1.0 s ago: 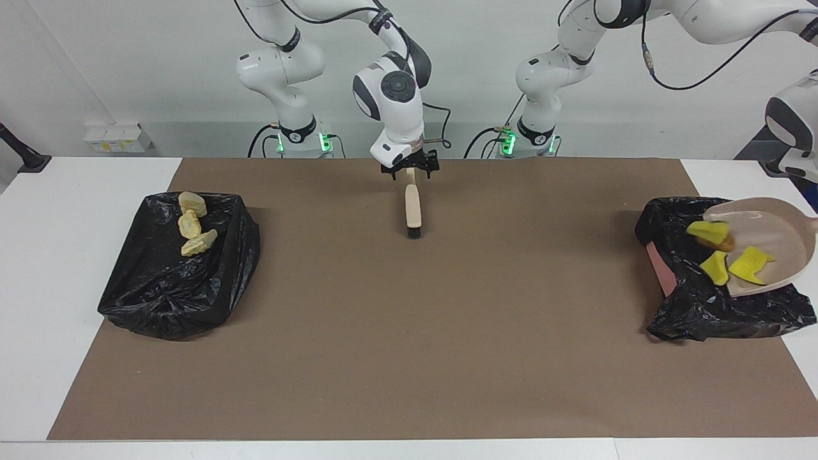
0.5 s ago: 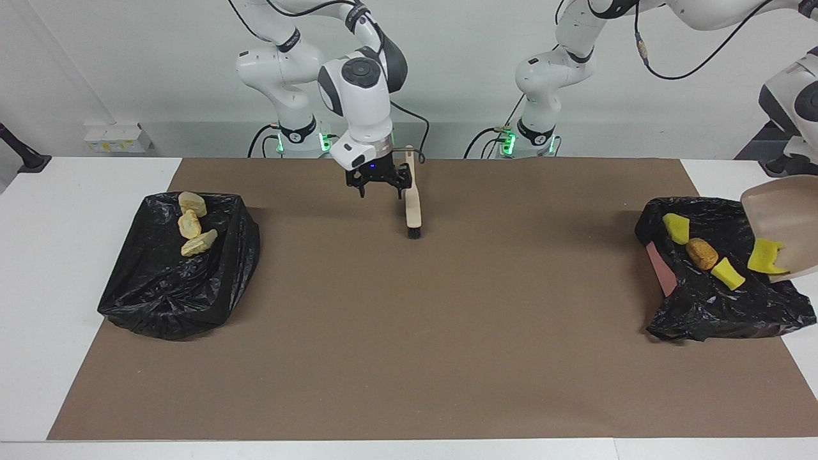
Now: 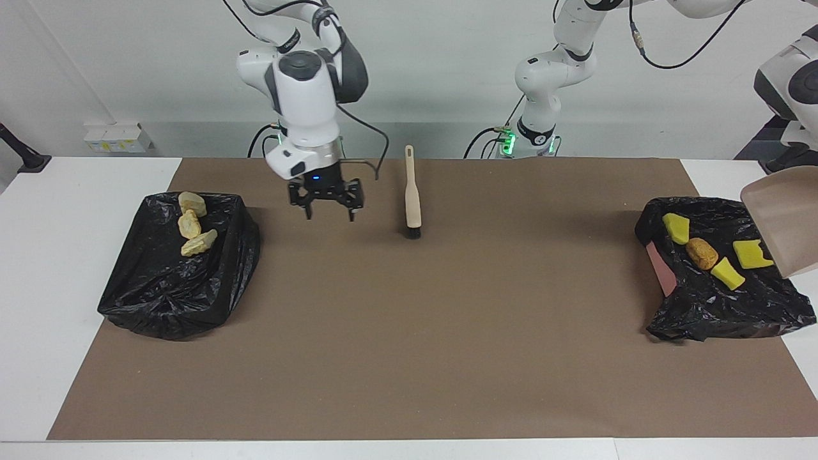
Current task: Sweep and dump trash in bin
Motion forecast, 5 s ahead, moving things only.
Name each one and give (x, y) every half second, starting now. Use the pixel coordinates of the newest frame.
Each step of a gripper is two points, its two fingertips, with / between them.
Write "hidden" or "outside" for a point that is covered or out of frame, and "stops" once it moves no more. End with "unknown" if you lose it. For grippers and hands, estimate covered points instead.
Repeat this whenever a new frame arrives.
beige dustpan: (792, 217) (749, 233) (663, 247) (572, 250) (497, 243) (456, 269) (437, 293) (429, 305) stops
robot's left gripper: outside (807, 179)/outside (702, 192)/(716, 199) (597, 196)/(611, 201) (509, 185)/(522, 188) (464, 214)/(476, 216) (435, 243)/(447, 245) (424, 262)/(436, 262) (432, 255)/(468, 254) (513, 285)/(548, 278) (575, 273)/(614, 271)
robot's right gripper: (313, 217)/(352, 219) (222, 211)/(265, 214) (173, 162)/(221, 166) (169, 150)/(217, 154) (171, 144)/(219, 148) stops

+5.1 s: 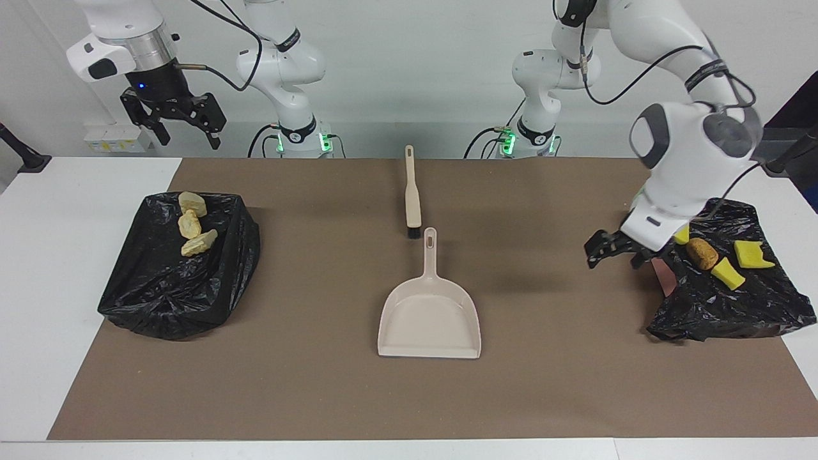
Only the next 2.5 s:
robot's left gripper: (595, 263)/(636, 263) (617, 228)/(660, 230) (627, 186)/(672, 187) (626, 175)/(670, 177) (625, 165)/(670, 167) (630, 161)/(675, 162)

